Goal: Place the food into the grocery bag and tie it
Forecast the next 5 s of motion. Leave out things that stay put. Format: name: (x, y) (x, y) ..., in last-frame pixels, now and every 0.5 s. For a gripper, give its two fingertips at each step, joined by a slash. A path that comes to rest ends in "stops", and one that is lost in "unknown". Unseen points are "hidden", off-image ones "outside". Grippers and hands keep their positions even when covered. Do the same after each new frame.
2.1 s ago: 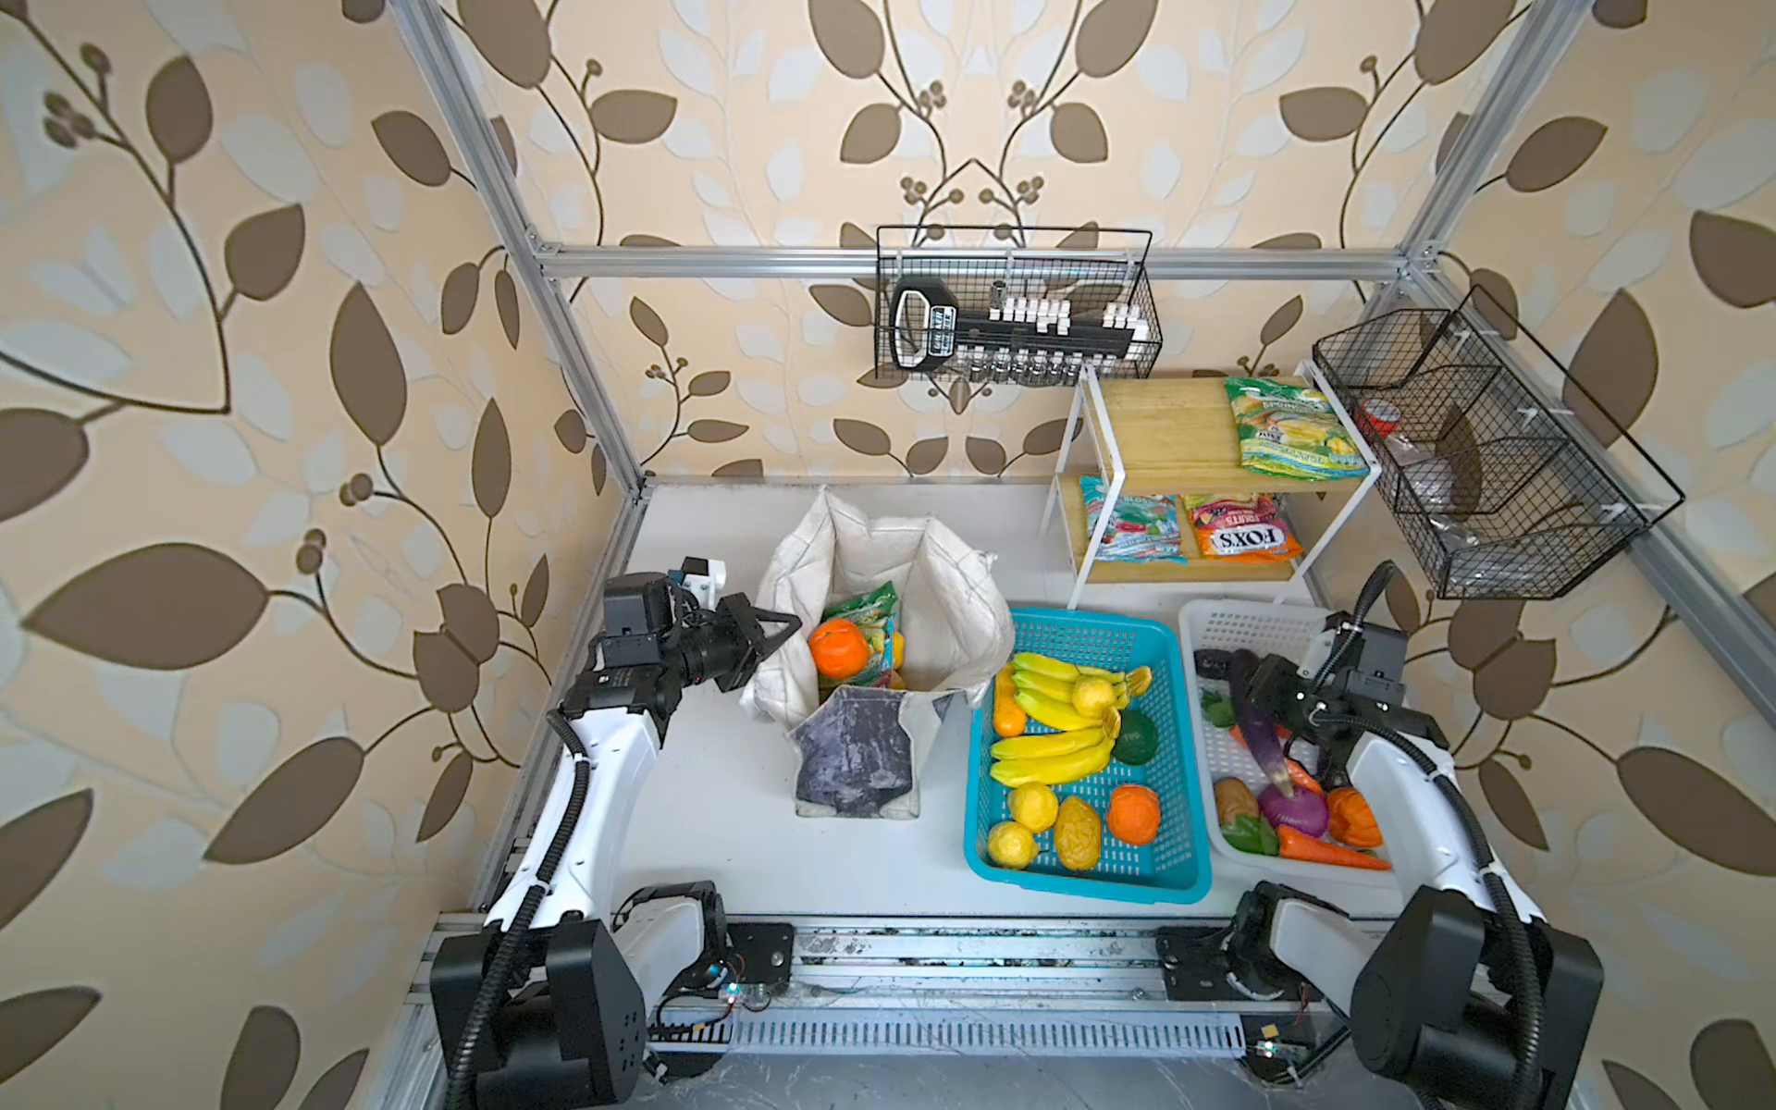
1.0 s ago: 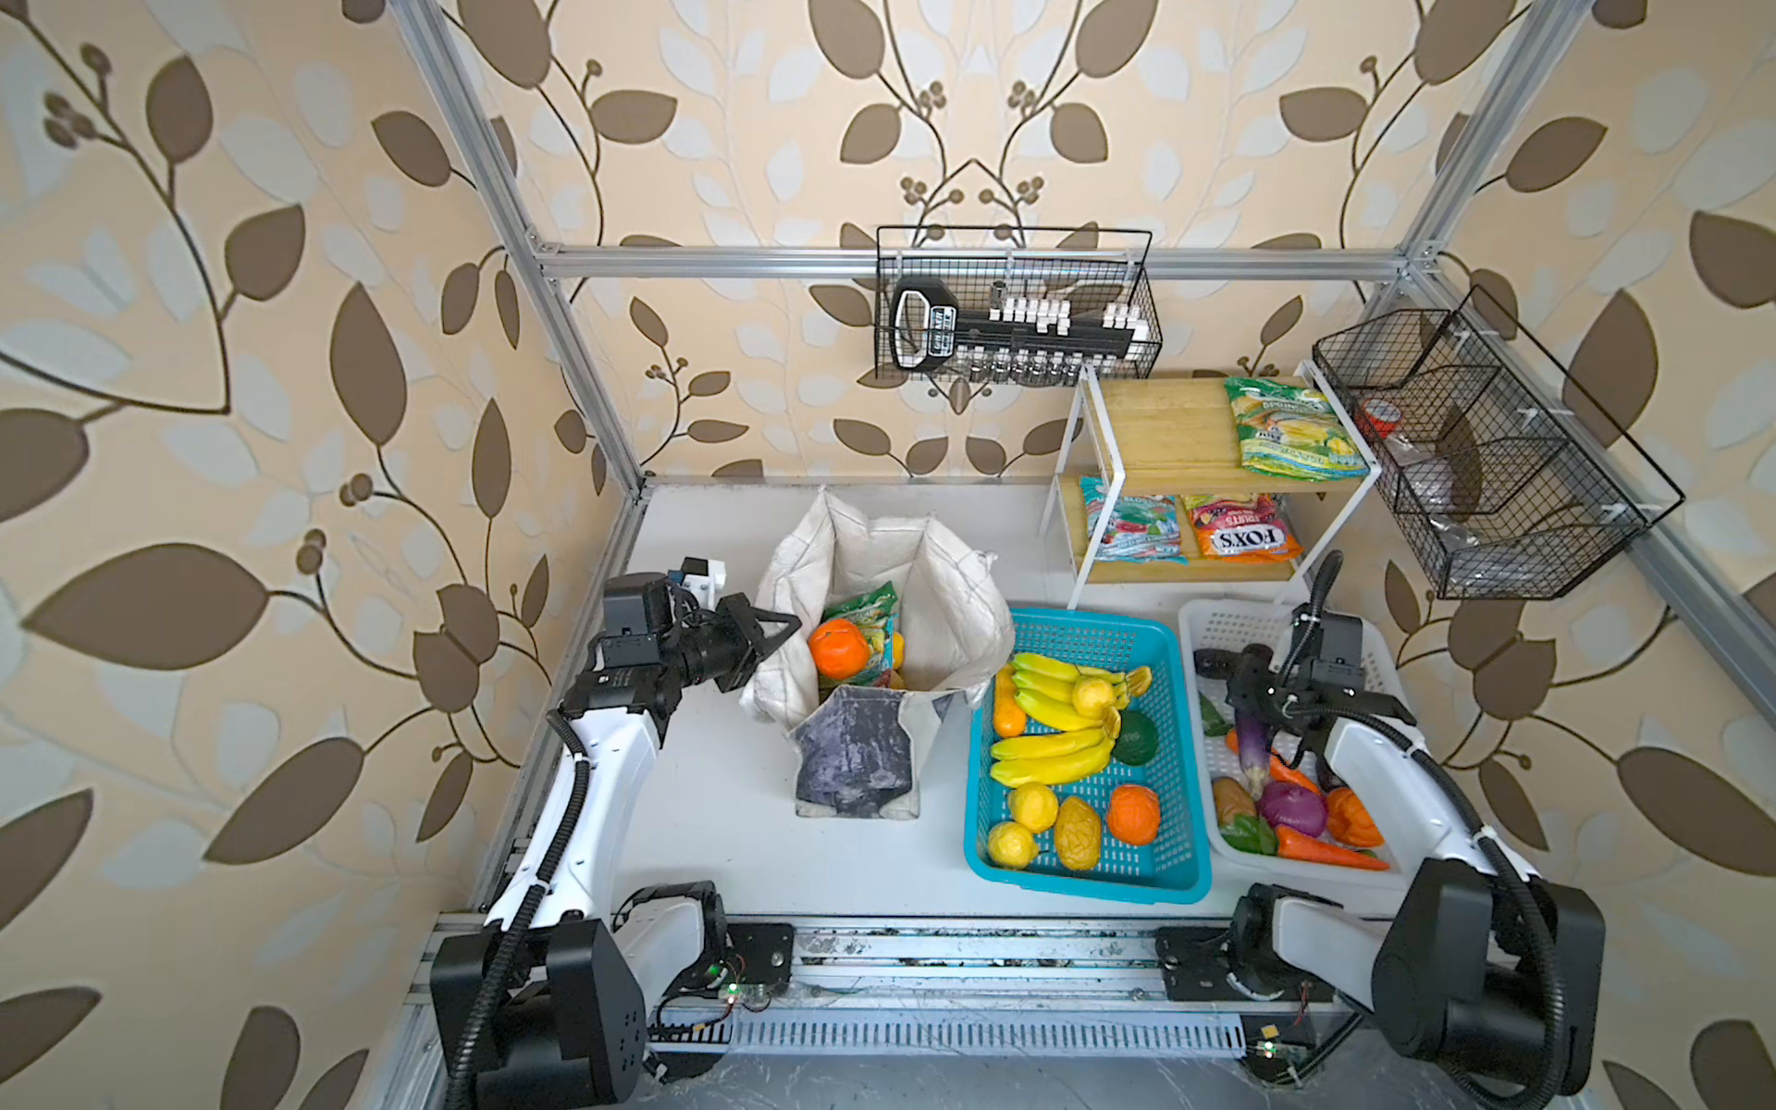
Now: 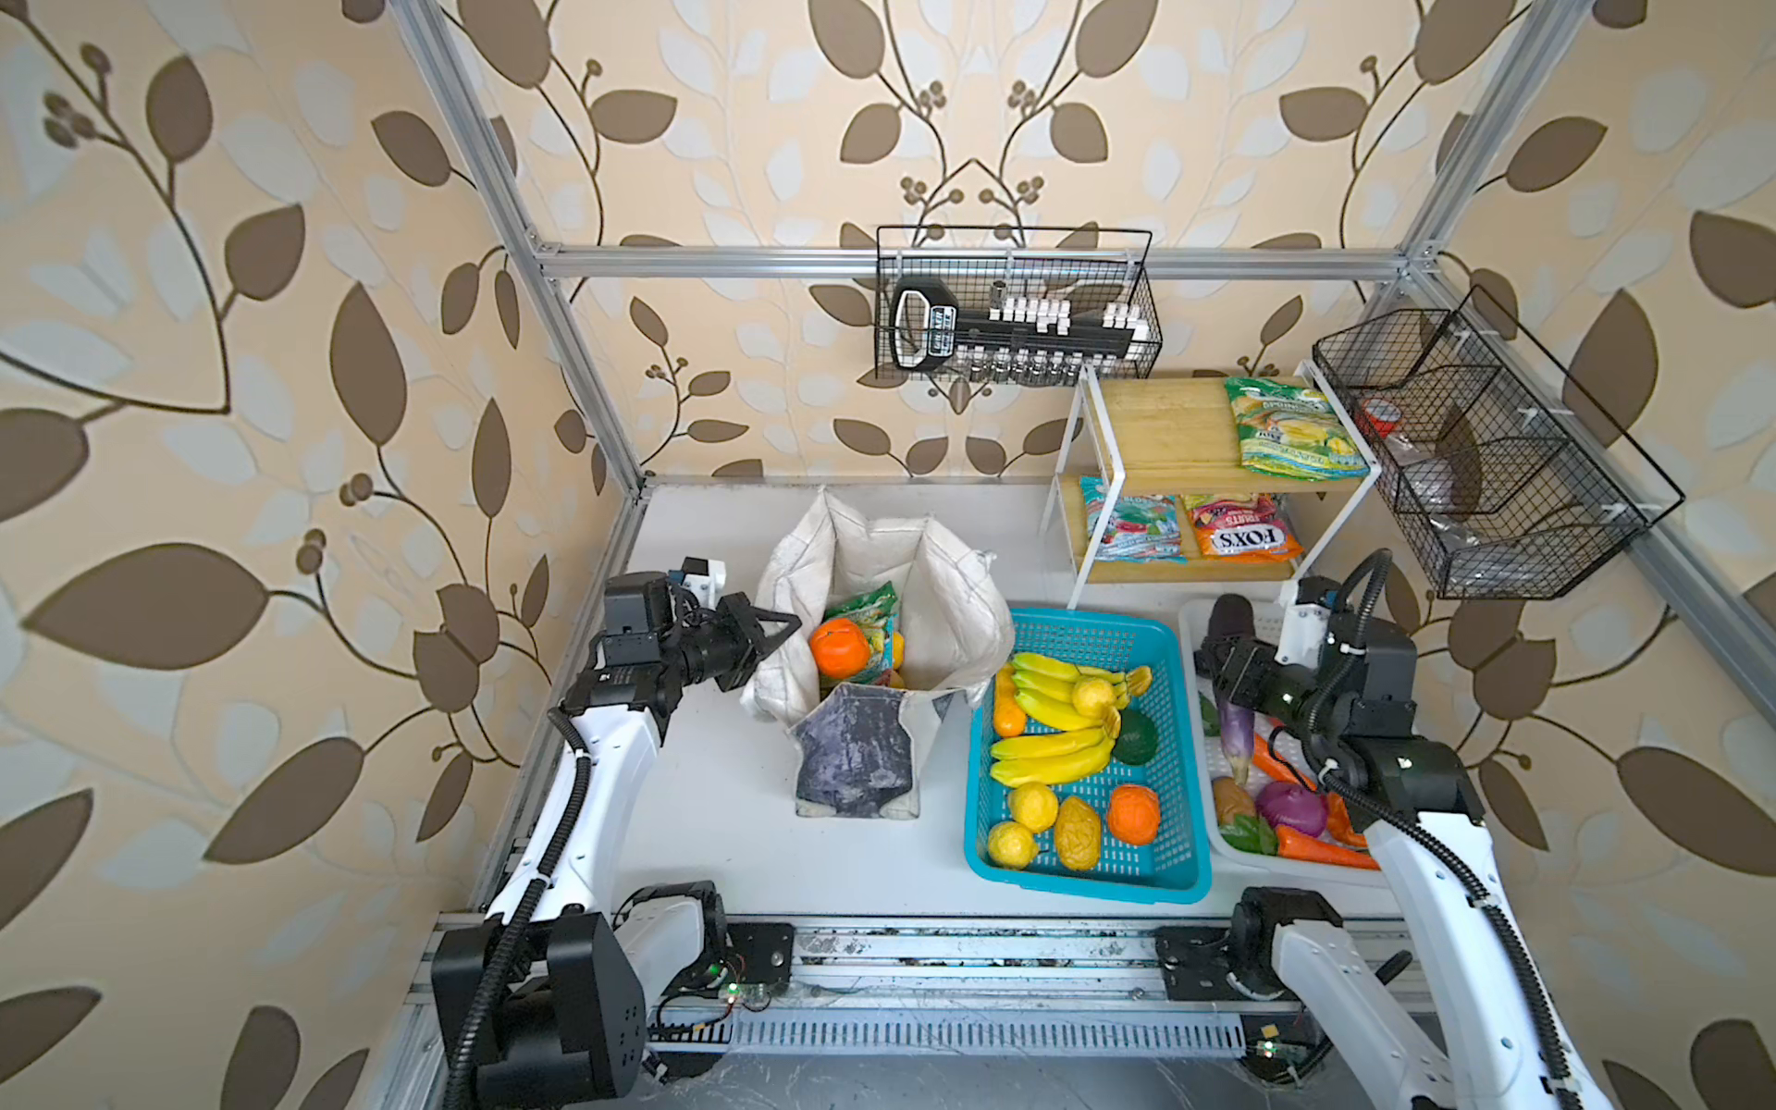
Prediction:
purple eggplant: (1232, 674) (1093, 613) (955, 552) (877, 583) (866, 619) (863, 624) (866, 624) (866, 624) (854, 621) (846, 619) (823, 620)
left gripper: (799, 619)/(799, 624) (799, 619)/(799, 624) (799, 619)/(799, 624) (799, 619)/(799, 624) (799, 619)/(799, 624) (799, 613)/(799, 622) (799, 613)/(799, 622) (799, 613)/(799, 622) (796, 613)/(796, 622) (791, 613)/(791, 622) (733, 624)/(733, 632)
right gripper: (1215, 674)/(1240, 658) (1073, 612)/(1095, 594) (930, 549)/(949, 530) (857, 586)/(880, 569) (841, 619)/(866, 602) (841, 627)/(866, 610) (844, 630)/(869, 613) (846, 633)/(871, 613) (837, 635)/(868, 609) (857, 622)/(860, 586) (953, 634)/(929, 589)

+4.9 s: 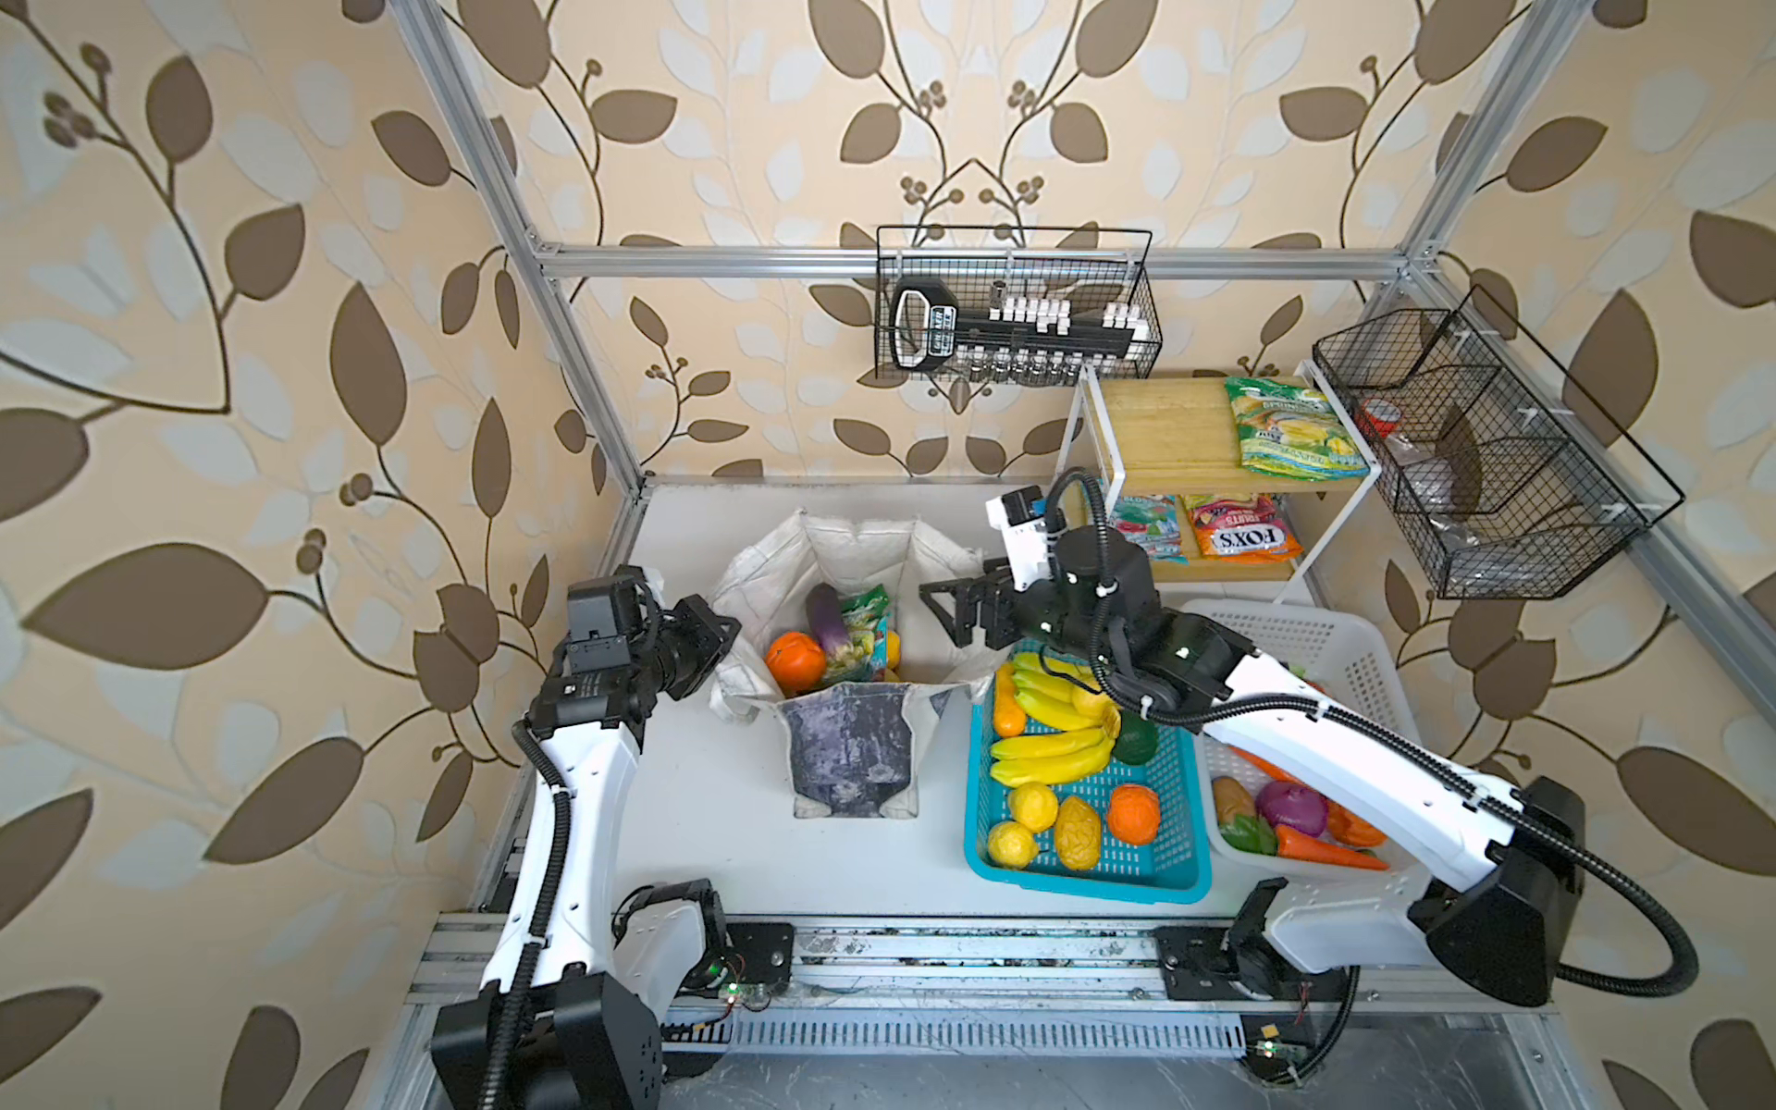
purple eggplant: (827, 619) (798, 627) (789, 628) (782, 629) (779, 631) (777, 633) (777, 633) (777, 633) (777, 633) (781, 632) (821, 624)
white canvas grocery bag: (855, 658) (836, 660) (828, 661) (823, 665) (813, 663) (793, 655) (799, 655) (800, 655) (805, 658) (813, 657) (849, 655)
left gripper: (738, 622)/(738, 630) (702, 637)/(702, 646) (692, 641)/(692, 650) (685, 643)/(685, 652) (684, 645)/(684, 654) (690, 650)/(690, 658) (694, 652)/(694, 660) (700, 649)/(700, 657) (706, 643)/(706, 652) (723, 636)/(724, 644) (756, 580)/(772, 595)
right gripper: (946, 635)/(921, 588) (996, 628)/(979, 591) (993, 634)/(977, 603) (1004, 637)/(989, 607) (969, 662)/(958, 634) (896, 672)/(894, 642) (902, 667)/(902, 637) (904, 671)/(906, 652) (931, 626)/(931, 618) (956, 610)/(956, 601) (1012, 568)/(1012, 560)

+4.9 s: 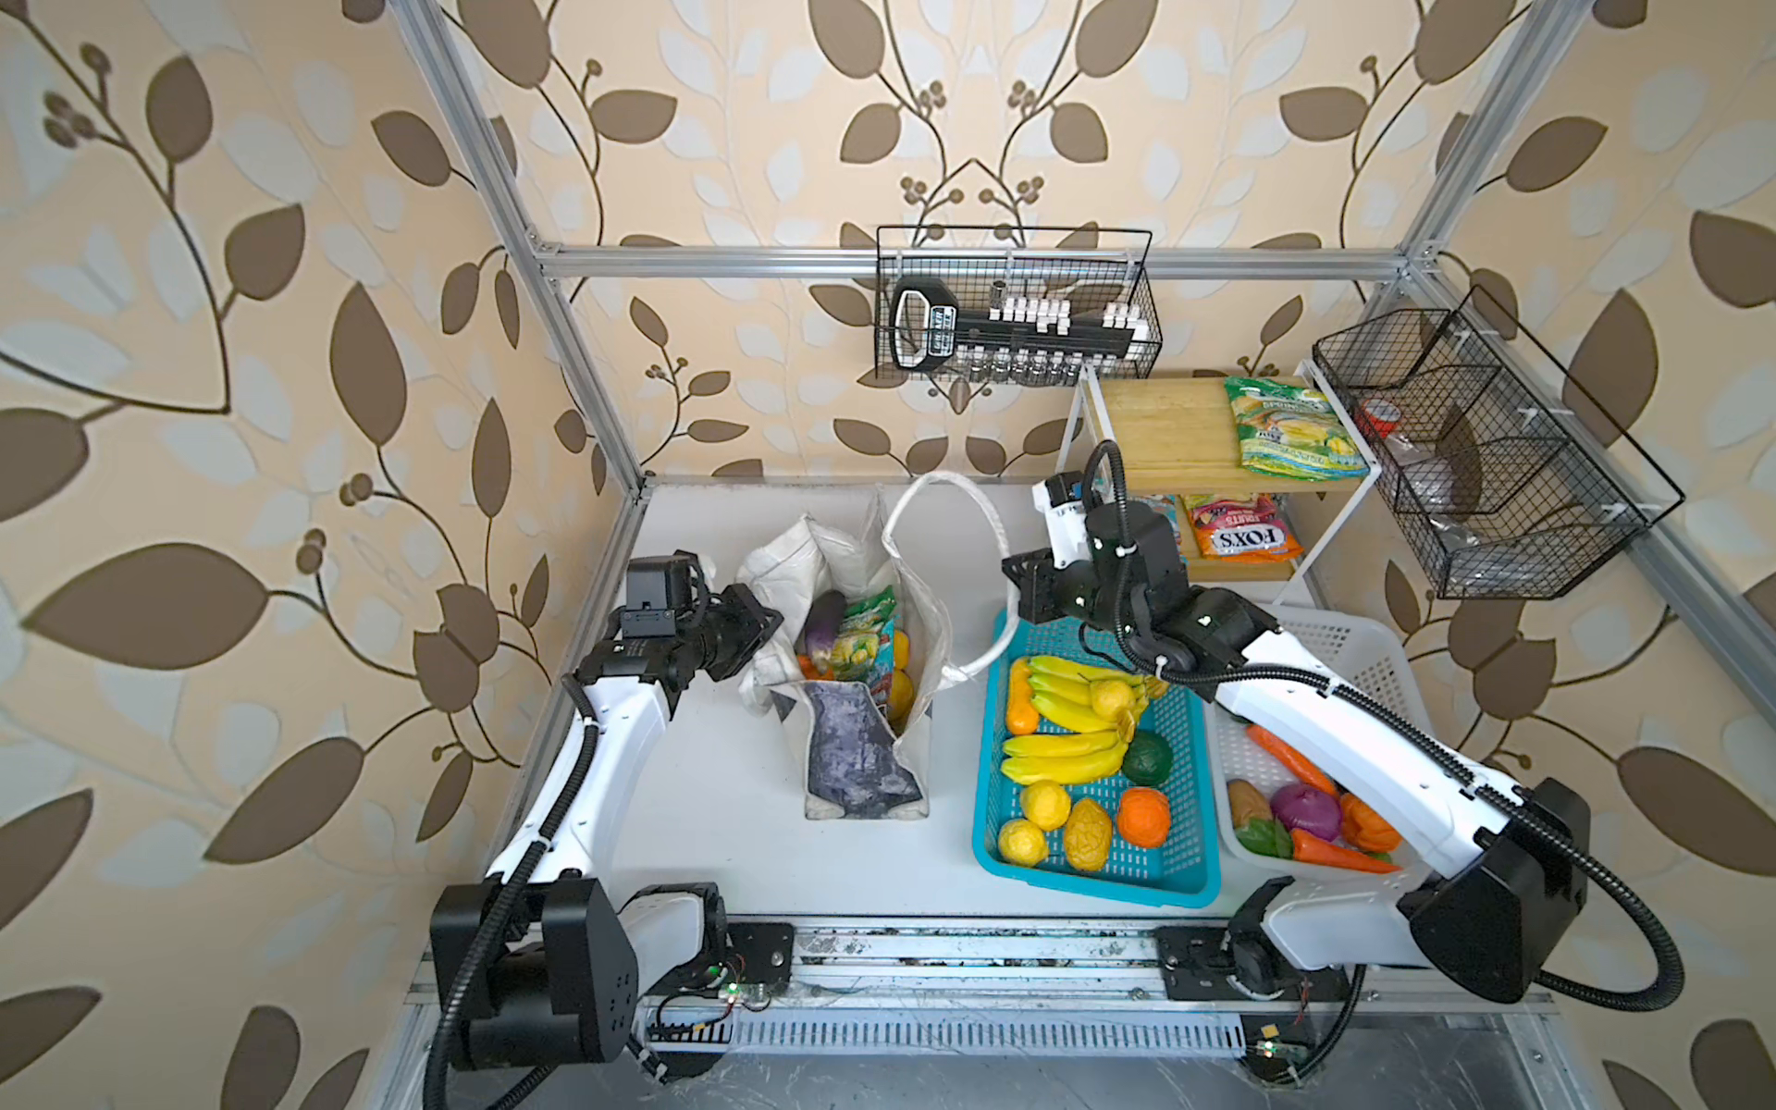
left gripper: (774, 608)/(780, 622) (708, 505)/(752, 522) (641, 588)/(694, 599) (672, 638)/(717, 653) (703, 688)/(740, 706) (692, 663)/(712, 677) (674, 582)/(677, 591) (768, 548)/(769, 557) (839, 543)/(839, 551) (851, 563)/(851, 571) (837, 573)/(840, 584)
right gripper: (1002, 569)/(1002, 561) (1038, 566)/(1038, 558) (1038, 583)/(1038, 574) (1036, 584)/(1036, 576) (1033, 585)/(1033, 577) (1031, 583)/(1031, 575) (1022, 572)/(1022, 564) (937, 574)/(937, 566) (859, 586)/(859, 578) (845, 593)/(845, 585) (836, 603)/(836, 595)

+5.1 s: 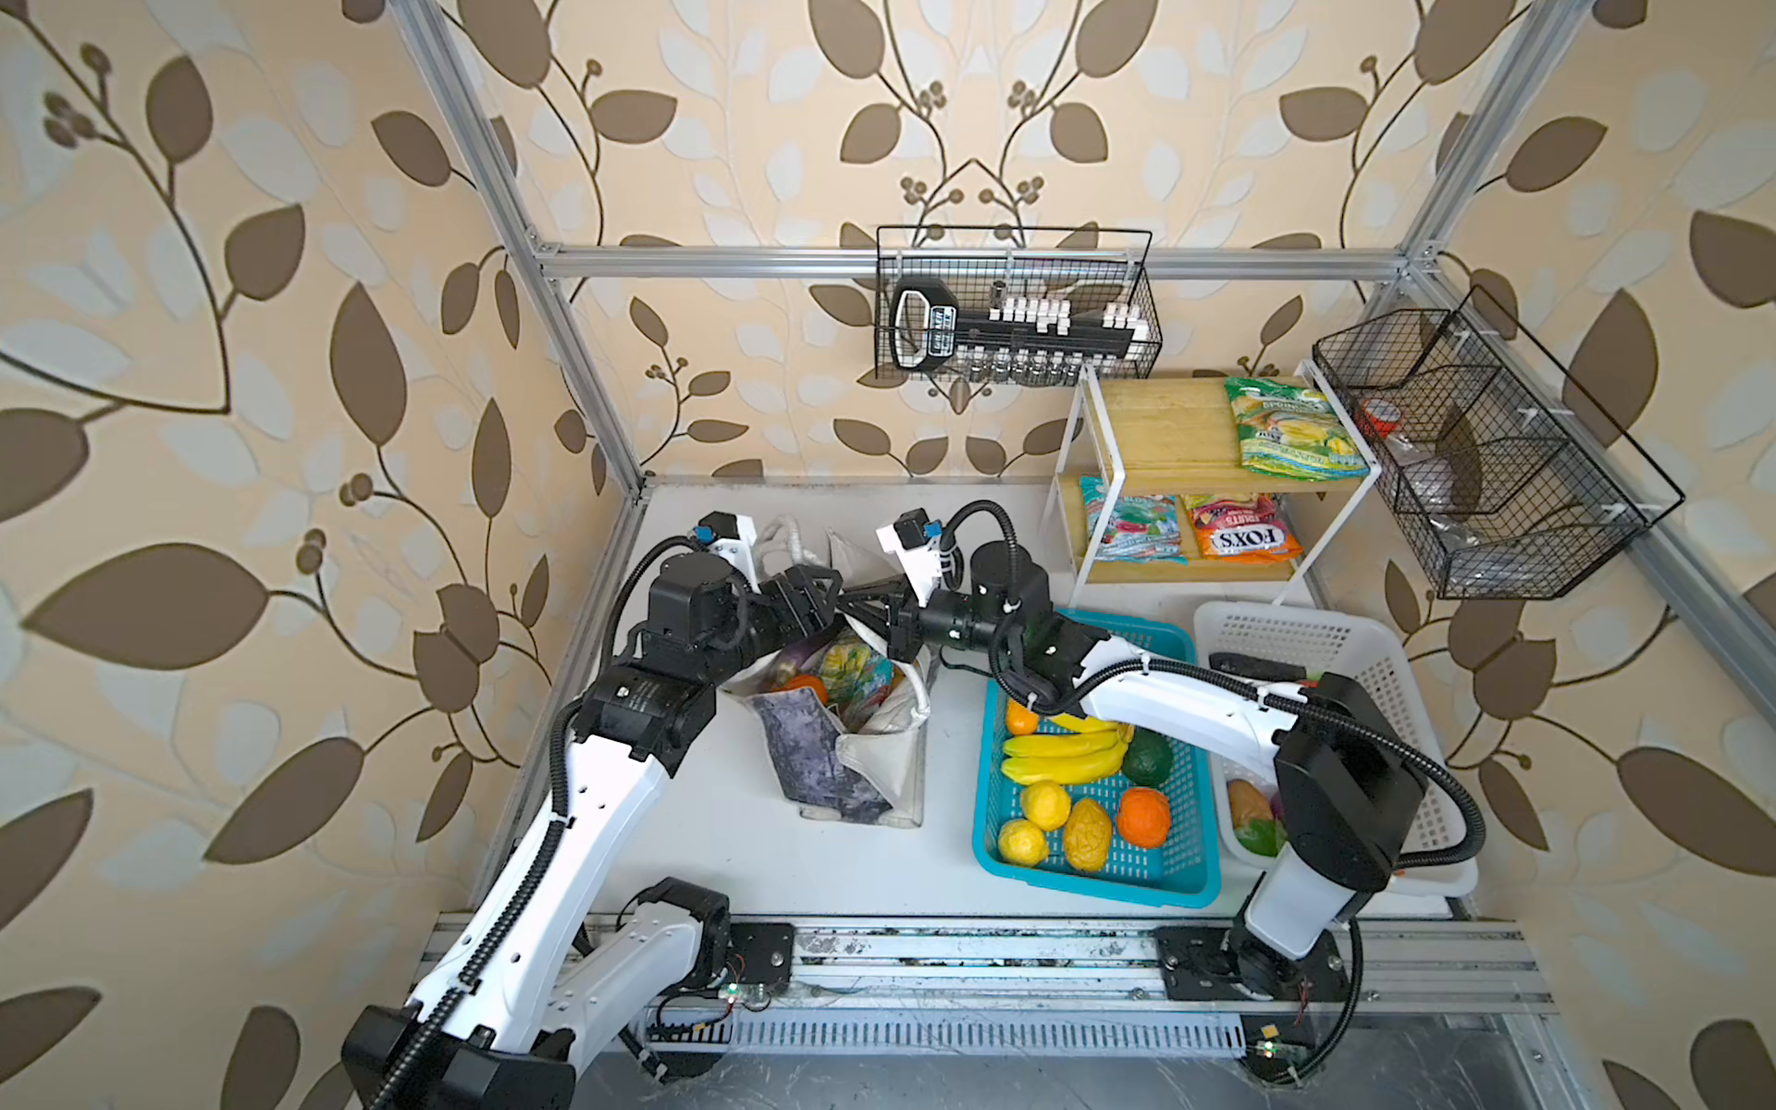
left gripper: (835, 574)/(838, 586) (842, 571)/(850, 585) (903, 554)/(909, 568) (915, 548)/(922, 566) (872, 536)/(889, 559) (833, 521)/(854, 546) stops
right gripper: (835, 605)/(835, 597) (852, 609)/(852, 601) (886, 604)/(886, 596) (894, 587)/(894, 579) (873, 576)/(873, 567) (840, 591)/(840, 582) (830, 612)/(838, 597) (826, 620)/(848, 593) (822, 628)/(858, 589) (821, 626)/(850, 592) (829, 609)/(846, 587)

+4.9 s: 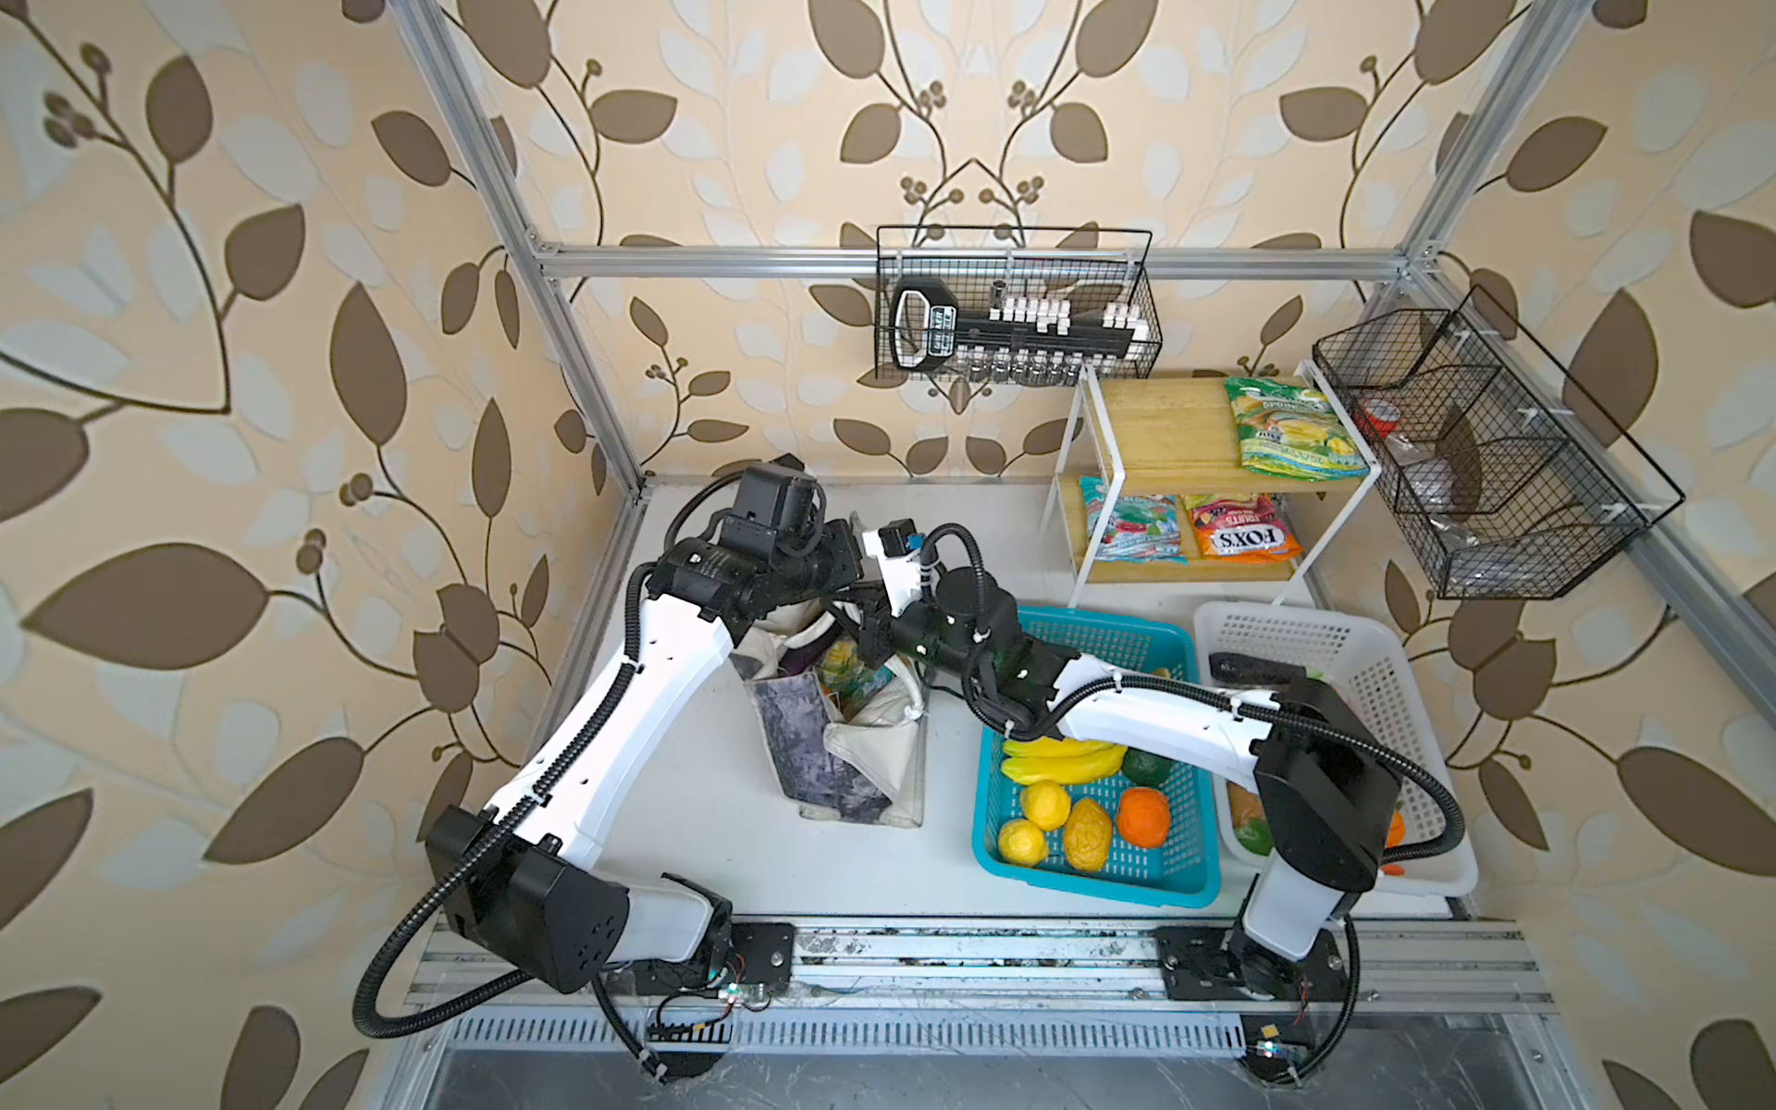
left gripper: (846, 530)/(860, 563) (808, 514)/(830, 534) (808, 516)/(833, 527) (827, 521)/(843, 532) (833, 528)/(840, 539) (834, 532)/(840, 543) (849, 535)/(854, 546) stops
right gripper: (827, 613)/(846, 588) (842, 589)/(847, 581) (846, 594)/(852, 586) (852, 599)/(857, 589) (864, 598)/(884, 574) (902, 557)/(932, 526) (919, 538)/(952, 510) (917, 547)/(946, 517) (957, 527)/(985, 505) (888, 590)/(907, 558) (848, 600)/(858, 569)

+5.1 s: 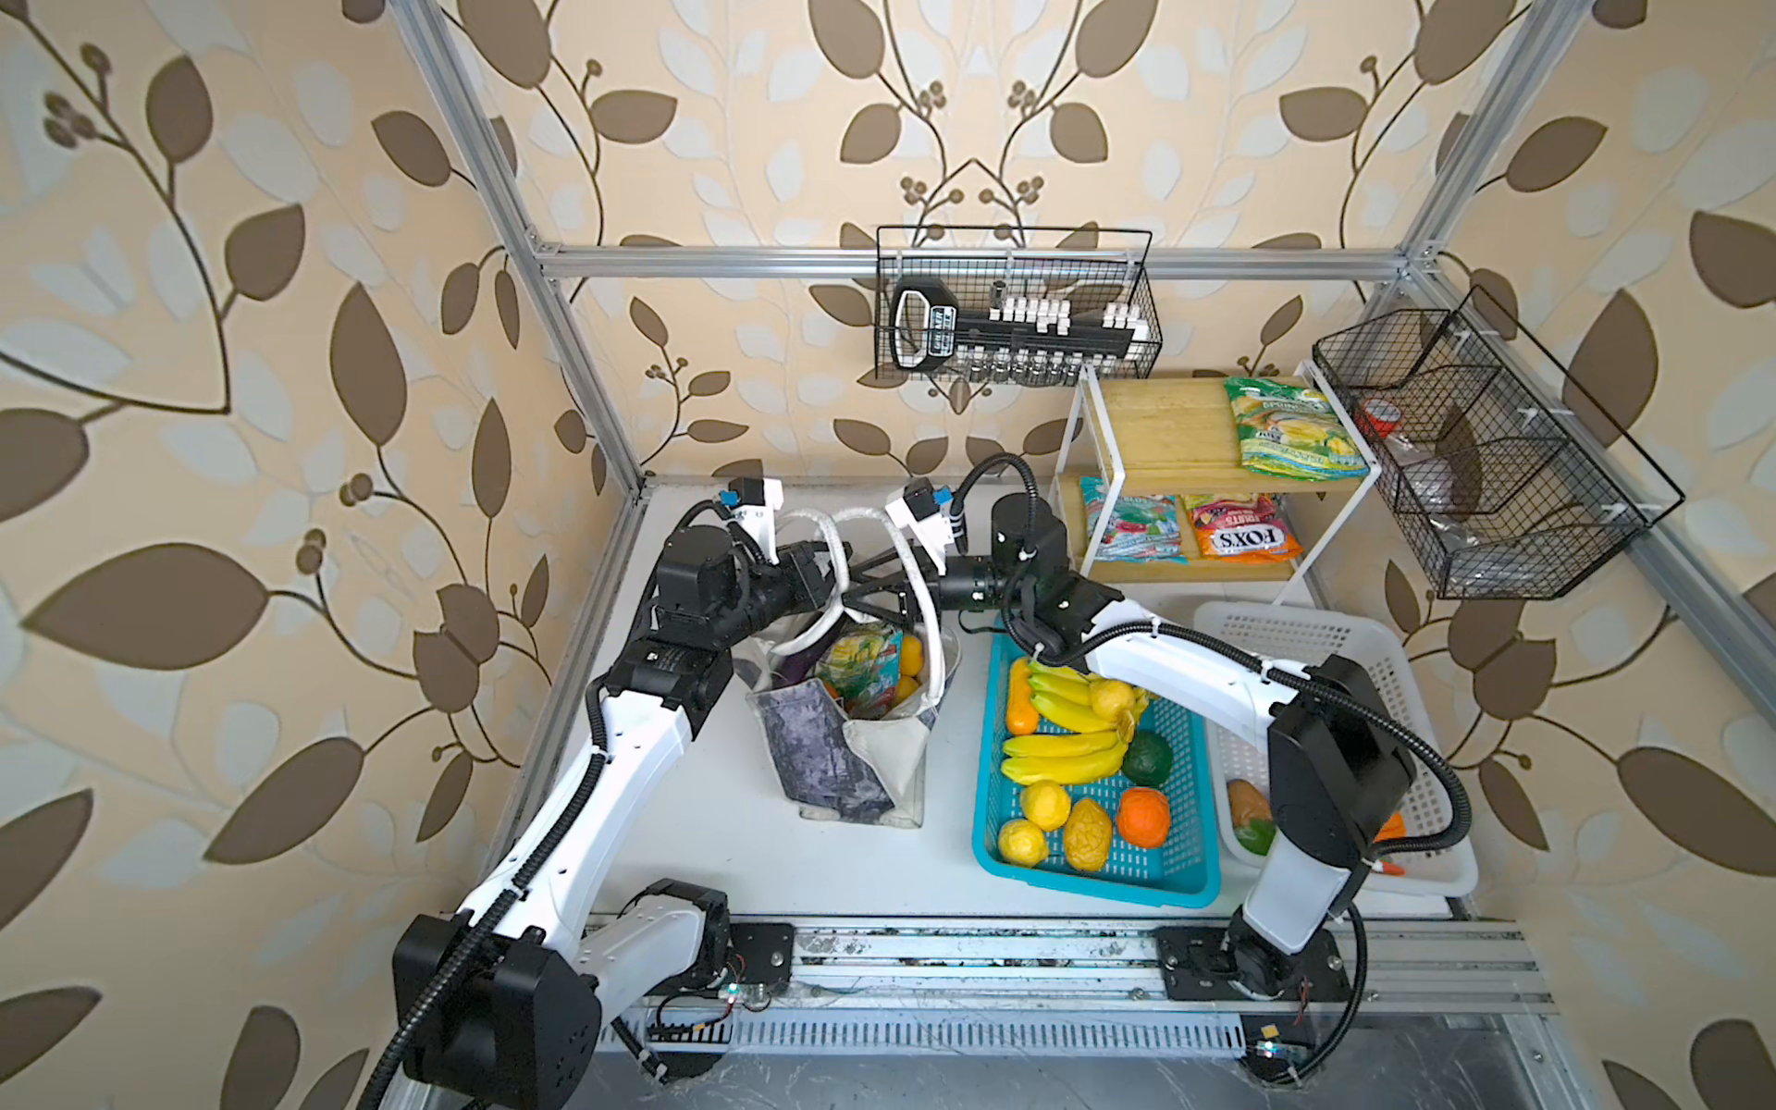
left gripper: (844, 547)/(846, 558) (838, 544)/(841, 558) (821, 555)/(828, 566) (774, 555)/(777, 564) (732, 549)/(732, 557) (716, 545)/(716, 553) (700, 517)/(700, 526) (695, 525)/(695, 534) (701, 557)/(701, 565) stops
right gripper: (841, 599)/(849, 569) (827, 583)/(830, 572) (862, 583)/(862, 574) (918, 581)/(918, 573) (965, 580)/(965, 571) (989, 591)/(989, 583) (993, 556)/(993, 548) (989, 568)/(989, 560) (989, 594)/(989, 586) (981, 572)/(981, 564) (977, 574)/(977, 566)

